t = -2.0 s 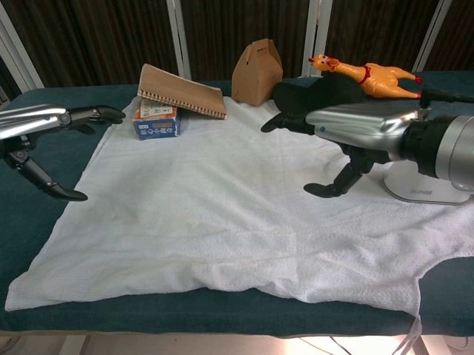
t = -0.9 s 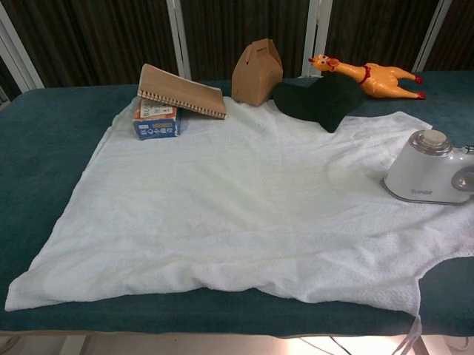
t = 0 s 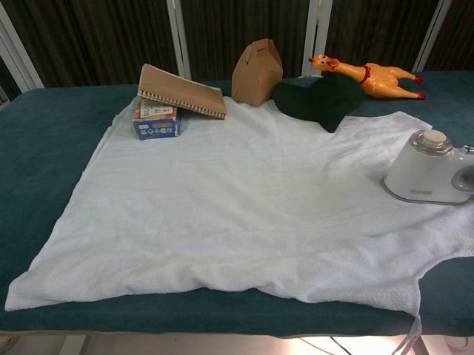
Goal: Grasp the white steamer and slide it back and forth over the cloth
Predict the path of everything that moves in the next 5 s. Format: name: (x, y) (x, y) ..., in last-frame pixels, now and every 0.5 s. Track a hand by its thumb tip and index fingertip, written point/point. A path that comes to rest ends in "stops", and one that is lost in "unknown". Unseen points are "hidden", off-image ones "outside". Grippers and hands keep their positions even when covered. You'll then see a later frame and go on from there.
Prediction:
white handheld steamer: (449, 170) (449, 170) (449, 171) (449, 172) (450, 172) (455, 175) (437, 138) (387, 149) (382, 186) (401, 227) (413, 187)
right robot hand: outside outside outside outside outside outside (456, 146)/(458, 116) (390, 155)/(388, 127) (390, 192)/(381, 161) (422, 231)/(399, 196) (427, 193)/(418, 160)

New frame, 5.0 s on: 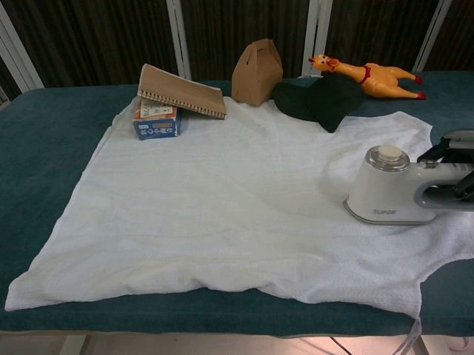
white handheld steamer: (413, 187) (428, 149) (422, 128) (381, 169) (369, 202) (354, 173) (349, 201) (397, 166) (443, 170) (461, 188) (467, 196)
right robot hand: (427, 193)/(418, 160) (437, 156)/(438, 128) (431, 134)/(430, 106) (386, 173)/(380, 145) (380, 208)/(363, 176) (361, 177)/(352, 147) (358, 205)/(344, 174) (409, 172)/(400, 139) (459, 177)/(453, 144) (473, 190)/(462, 151) outside

